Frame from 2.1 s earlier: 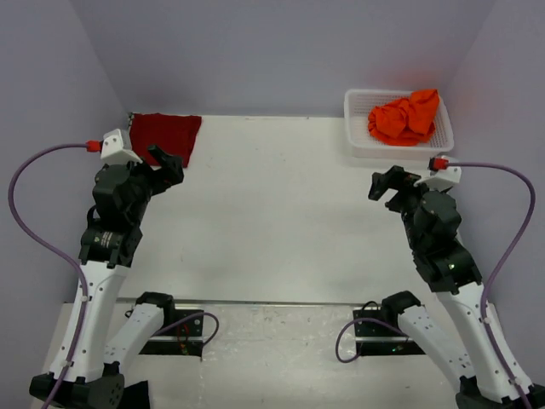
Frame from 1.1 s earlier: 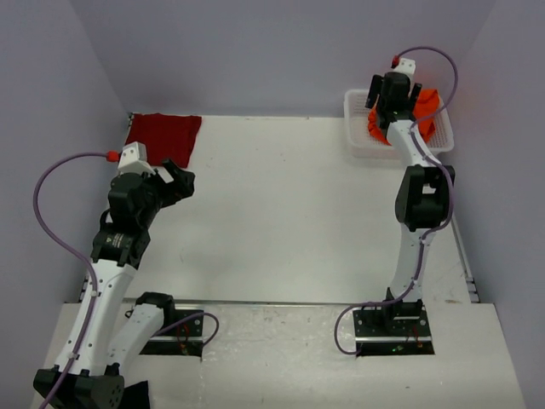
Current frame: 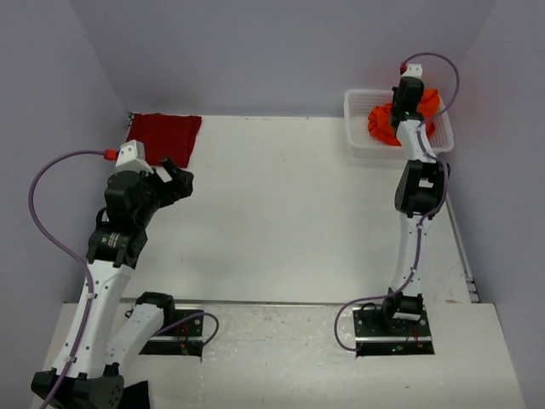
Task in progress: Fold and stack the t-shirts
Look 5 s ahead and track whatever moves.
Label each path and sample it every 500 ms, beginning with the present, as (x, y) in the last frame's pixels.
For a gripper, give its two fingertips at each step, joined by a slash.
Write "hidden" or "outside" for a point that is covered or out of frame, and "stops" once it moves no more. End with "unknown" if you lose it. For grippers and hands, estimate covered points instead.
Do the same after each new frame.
orange t-shirt: (404, 119) (403, 119) (393, 99) (356, 120) (320, 177) (281, 217) (273, 214) (273, 214) (273, 213) (269, 205) (274, 195)
robot's left gripper: (164, 183)/(191, 174) (161, 184)/(189, 175) (163, 191)/(190, 181) (163, 194)/(190, 186) (153, 192)/(181, 184) (155, 194)/(183, 185) (177, 197)/(200, 191) (177, 196)/(201, 191) (180, 204)/(204, 199) (189, 206)/(212, 201) (196, 206)/(216, 200)
robot's right gripper: (405, 106)/(405, 106) (404, 100)/(404, 100) (409, 21)/(409, 21) outside (333, 78)/(333, 78) (224, 165)/(245, 147) (305, 192)/(328, 187) (287, 208)/(303, 205) (288, 199)/(290, 199) (274, 165)/(274, 165) (276, 127)/(276, 127)

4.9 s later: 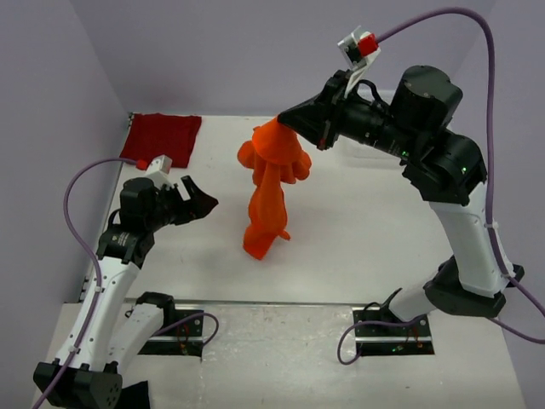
orange t-shirt: (271, 180) (287, 251) (285, 227) (286, 224) (296, 222) (297, 228) (287, 219) (264, 194) (267, 187) stops
robot's left gripper: (196, 206)/(216, 201) (199, 205)/(219, 200) (222, 215)/(241, 211) (236, 227)/(256, 222) (268, 226)/(268, 226) (261, 207)/(261, 207) (244, 212)/(244, 212) (244, 224)/(244, 224) (240, 228)/(245, 228) (221, 180)/(229, 177) (193, 184)/(200, 180)
robot's right gripper: (278, 115)/(278, 115) (285, 147)/(285, 147) (285, 153)/(285, 153) (290, 143)/(290, 143) (299, 144)/(299, 144) (307, 150)/(307, 150) (277, 135)/(277, 135) (270, 104)/(270, 104) (277, 129)/(303, 118) (263, 212)/(282, 199) (272, 251)/(287, 242)

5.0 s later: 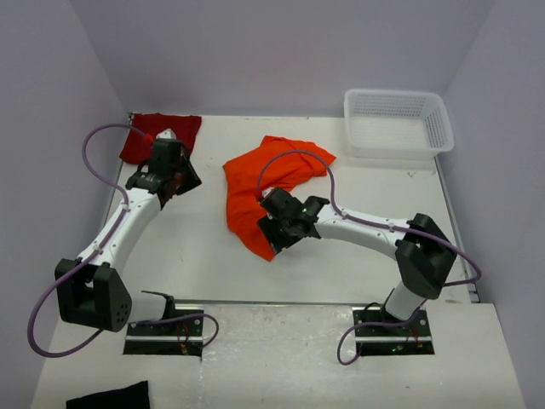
orange t-shirt: (267, 187) (267, 187) (267, 187) (267, 187) (266, 186) (262, 176) (244, 195) (240, 220) (252, 208) (269, 193) (272, 193)
robot's left gripper: (192, 184)/(199, 180) (198, 186)/(205, 183) (197, 187)/(204, 184) (190, 183)/(197, 180) (186, 182)/(193, 178) (184, 193)/(191, 189) (193, 207)/(200, 204) (233, 223)/(246, 222) (227, 224)/(246, 217) (218, 221)/(236, 217) (241, 233)/(258, 238)
robot's right gripper: (273, 249)/(288, 240) (265, 265)/(278, 255) (258, 261)/(271, 252) (259, 260)/(267, 254) (261, 257)/(262, 256) (248, 234)/(248, 234) (242, 142)/(242, 142) (226, 138)/(226, 138) (253, 115)/(253, 115) (279, 106)/(279, 106) (275, 110)/(275, 110)

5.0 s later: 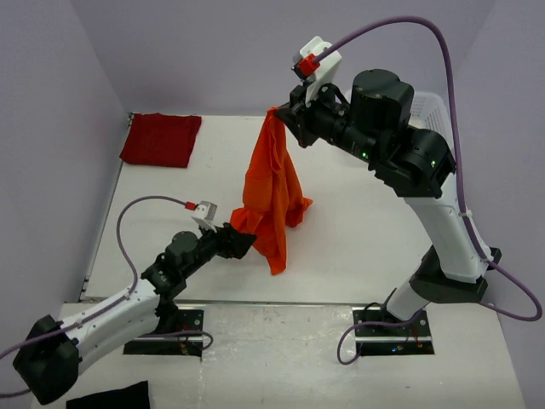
orange t-shirt: (272, 193) (272, 193) (272, 194) (254, 202) (191, 195) (173, 197) (258, 220) (276, 225) (280, 224) (283, 225) (286, 226)
robot's left gripper: (238, 230)/(255, 235) (248, 231)/(267, 239) (267, 228)/(267, 228) (201, 180)/(201, 180) (104, 145)/(104, 145) (152, 68)/(152, 68) (295, 145)/(295, 145) (304, 169)/(304, 169) (301, 160)/(301, 160) (306, 159)/(306, 159) (301, 159)/(313, 164)
robot's right gripper: (275, 109)/(275, 109) (275, 112)/(275, 112) (277, 112)/(277, 112) (290, 119)/(290, 119) (281, 152)/(281, 152) (270, 185)/(270, 185) (300, 222)/(300, 222) (330, 247)/(330, 247) (335, 257)/(335, 257) (348, 268)/(348, 268) (339, 271)/(362, 271)

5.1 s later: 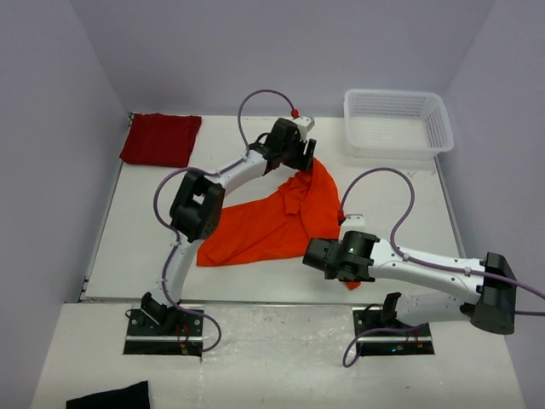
robot's left gripper: (297, 159)/(312, 165) (227, 106)/(255, 105) (194, 175)/(218, 168) (198, 178)/(221, 172) (200, 178)/(223, 173) (199, 178)/(222, 173) (200, 181)/(223, 176) (203, 182)/(225, 178) (204, 183)/(227, 179) (206, 188)/(228, 185) (201, 215)/(222, 209)
robot's right gripper: (338, 270)/(363, 271) (311, 238)/(343, 234) (294, 192)/(304, 189) (280, 204)/(290, 198) (282, 206)/(292, 200) (288, 212)/(296, 207) (290, 212)/(297, 209) (290, 216)/(297, 213) (293, 215)/(296, 213) (292, 208)/(292, 208) (296, 201)/(296, 201)

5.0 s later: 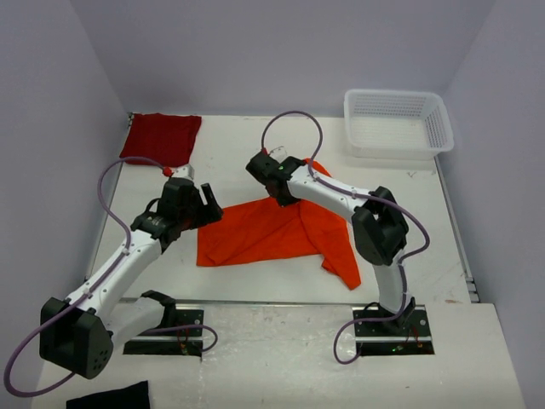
orange t-shirt: (286, 227) (286, 227) (286, 227) (286, 227) (286, 227) (286, 227) (286, 227) (286, 227) (286, 227) (285, 225) (269, 216)
robot's left gripper: (201, 218)/(222, 212) (206, 232)/(227, 225) (209, 234)/(230, 227) (209, 241)/(225, 235) (204, 254)/(220, 247) (201, 254)/(216, 248) (208, 249)/(214, 247) (206, 246)/(213, 244) (211, 246)/(211, 246) (210, 231)/(210, 231) (181, 167)/(181, 167)
robot's right gripper: (296, 200)/(296, 200) (296, 196)/(296, 196) (299, 215)/(299, 215) (296, 212)/(296, 212) (298, 213)/(298, 213) (299, 213)/(299, 213) (299, 213)/(299, 213) (299, 214)/(299, 214) (299, 214)/(299, 214) (305, 206)/(305, 206) (358, 130)/(358, 130)

